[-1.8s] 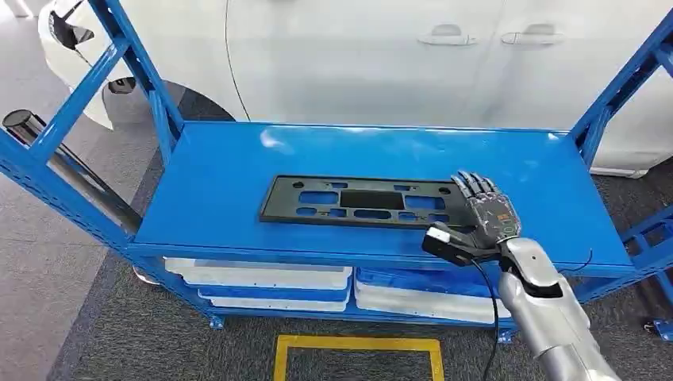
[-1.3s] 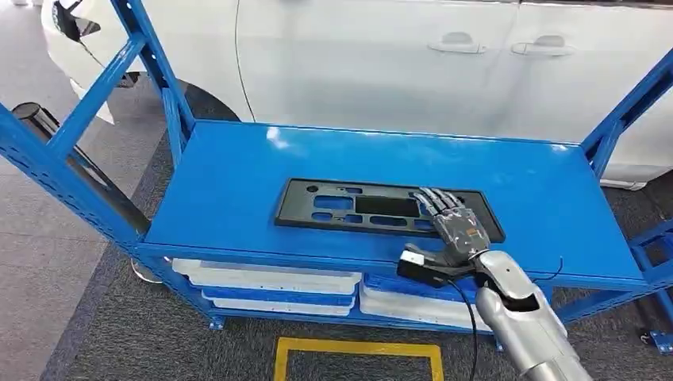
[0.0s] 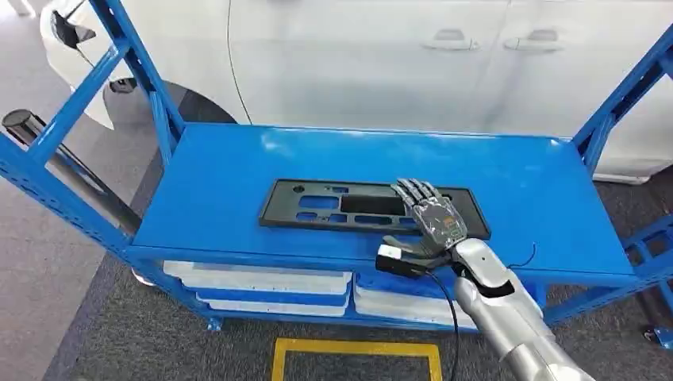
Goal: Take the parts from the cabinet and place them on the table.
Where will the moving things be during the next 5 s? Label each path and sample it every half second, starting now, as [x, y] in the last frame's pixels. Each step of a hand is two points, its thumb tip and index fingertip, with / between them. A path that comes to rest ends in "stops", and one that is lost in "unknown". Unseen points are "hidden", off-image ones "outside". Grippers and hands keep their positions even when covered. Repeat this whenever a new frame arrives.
black license plate holder: [374, 207] [379, 208] [382, 206] [380, 203] [380, 202] [383, 201] [387, 200] [392, 200] [395, 202] [396, 205] [392, 194]
right robot hand: [384, 239]/[391, 185] [375, 239]/[384, 187] [374, 240]/[381, 188] [372, 240]/[379, 189] [377, 246]/[379, 193] [380, 243]/[382, 187] [383, 240]/[382, 183] [385, 236]/[380, 186] [391, 231]/[384, 194] [396, 225]/[391, 203] [395, 212]/[389, 194]

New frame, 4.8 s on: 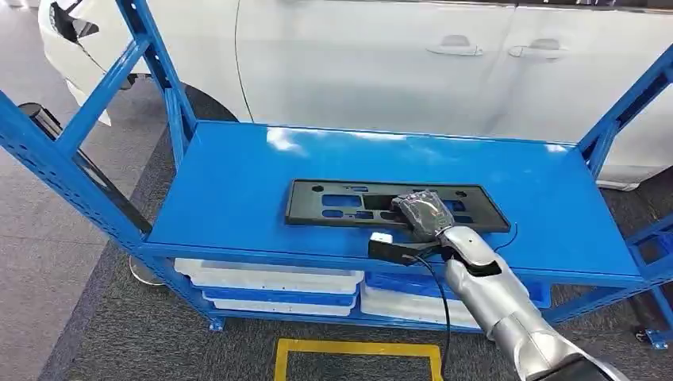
black license plate holder: [396, 205] [385, 180] [379, 164] [383, 131] [393, 99] [404, 67] [405, 76] [405, 81] [405, 85] stops
right robot hand: [396, 223]/[390, 203] [394, 199]/[388, 182] [395, 185]/[388, 167] [401, 158]/[398, 141] [407, 146]/[414, 129] [413, 133]/[431, 118] [406, 129]/[429, 114] [404, 135]/[428, 119] [403, 139]/[427, 123] stops

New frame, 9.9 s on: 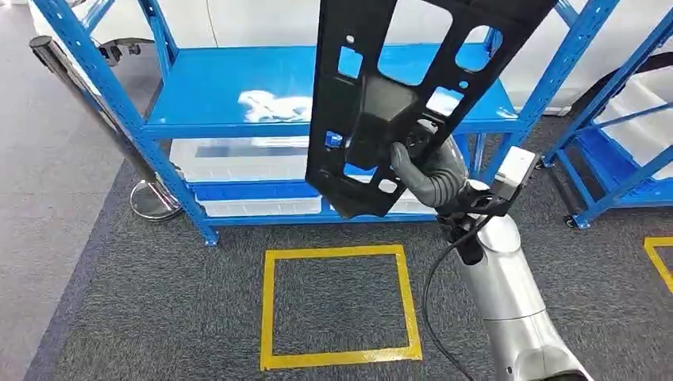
black license plate holder: [397, 92] [403, 96] [405, 94] [411, 92] [413, 92] [417, 95] [422, 100] [460, 105] [482, 95] [480, 82] [473, 68]
right robot hand: [395, 145]/[422, 127] [403, 148]/[428, 130] [401, 145]/[427, 129] [407, 145]/[434, 127] [409, 146]/[436, 128] [413, 149]/[440, 131] [417, 154]/[444, 135] [446, 161]/[477, 143] [461, 154]/[493, 140] [459, 143]/[492, 128] [455, 131]/[488, 115]

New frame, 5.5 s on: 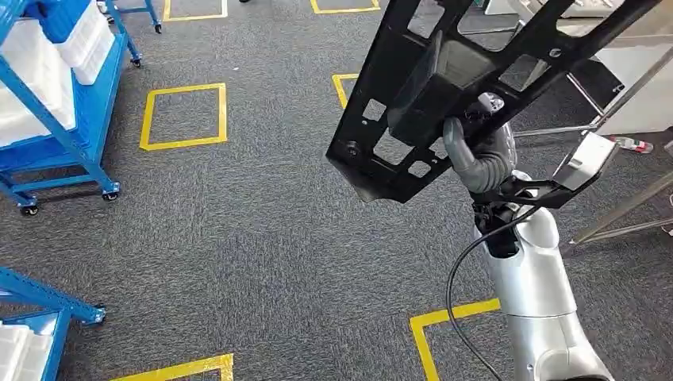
black license plate holder: [467, 55] [461, 53] [459, 55] [460, 64] [461, 74] [468, 74] [470, 77] [466, 79] [468, 83] [477, 88] [481, 92]
right robot hand: [451, 120]/[484, 101] [446, 117]/[478, 99] [444, 120]/[476, 101] [445, 128]/[476, 109] [446, 137]/[478, 119] [453, 135]/[485, 117] [454, 139]/[487, 121] [452, 141]/[483, 123] [455, 144]/[487, 127] [460, 145]/[492, 130] [465, 148]/[497, 133]

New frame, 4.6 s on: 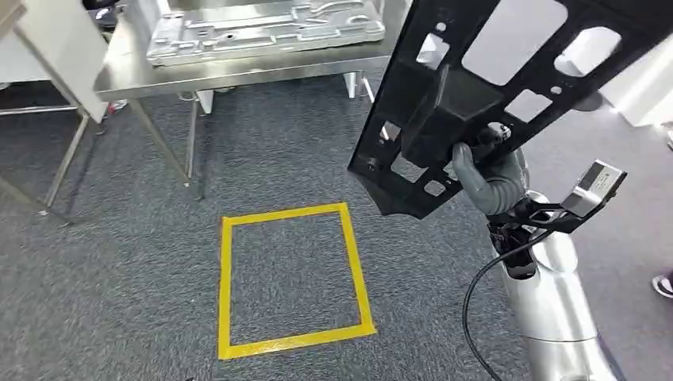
black license plate holder: [478, 89] [481, 92] [456, 89] [437, 89] [429, 92] [427, 91] [428, 88] [425, 86] [423, 85] [421, 89] [418, 93]
right robot hand: [461, 145]/[493, 130] [466, 149]/[498, 133] [453, 143]/[480, 129] [442, 141]/[465, 128] [436, 142]/[458, 129] [434, 140]/[457, 128] [434, 138]/[457, 125] [431, 136]/[454, 124] [428, 135]/[452, 122] [427, 139]/[450, 126] [425, 142]/[448, 129]

